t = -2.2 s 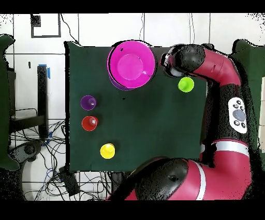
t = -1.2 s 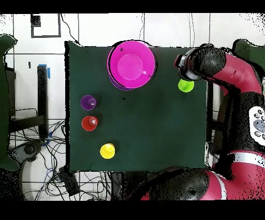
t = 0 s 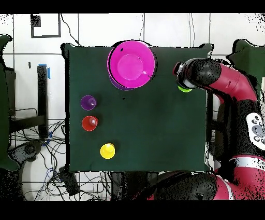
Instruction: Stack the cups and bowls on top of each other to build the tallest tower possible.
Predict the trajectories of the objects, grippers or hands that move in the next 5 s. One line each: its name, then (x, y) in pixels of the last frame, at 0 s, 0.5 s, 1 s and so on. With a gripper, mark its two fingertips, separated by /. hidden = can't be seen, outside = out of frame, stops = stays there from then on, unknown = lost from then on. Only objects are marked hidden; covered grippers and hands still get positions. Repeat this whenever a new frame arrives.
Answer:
green cup: (186, 85) (186, 85) hidden hidden hidden (182, 83) (183, 80) stops
gripper: (179, 70)/(187, 74) (177, 71)/(185, 75) (176, 74)/(183, 77) (171, 76)/(178, 79) (169, 73)/(176, 76) (170, 76)/(177, 79) (175, 74)/(182, 78) (180, 72)/(187, 76) (180, 72)/(188, 76) (181, 73)/(189, 76) (181, 74)/(188, 78)

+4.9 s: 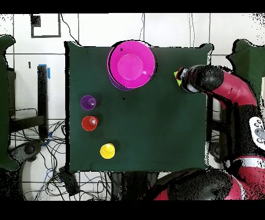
gripper: (181, 74)/(189, 78) (181, 74)/(189, 78) (183, 73)/(190, 77) (186, 69)/(193, 73) (186, 65)/(194, 69) (181, 57)/(190, 61) (175, 53)/(185, 57) (174, 55)/(184, 59) (168, 51)/(179, 55) (159, 50)/(170, 55) (152, 51)/(163, 57)

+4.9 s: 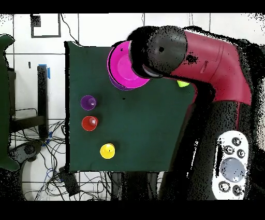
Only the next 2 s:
gripper: (154, 51)/(164, 57) (148, 51)/(158, 58) (143, 50)/(153, 57) (142, 51)/(151, 57) (141, 53)/(150, 60)

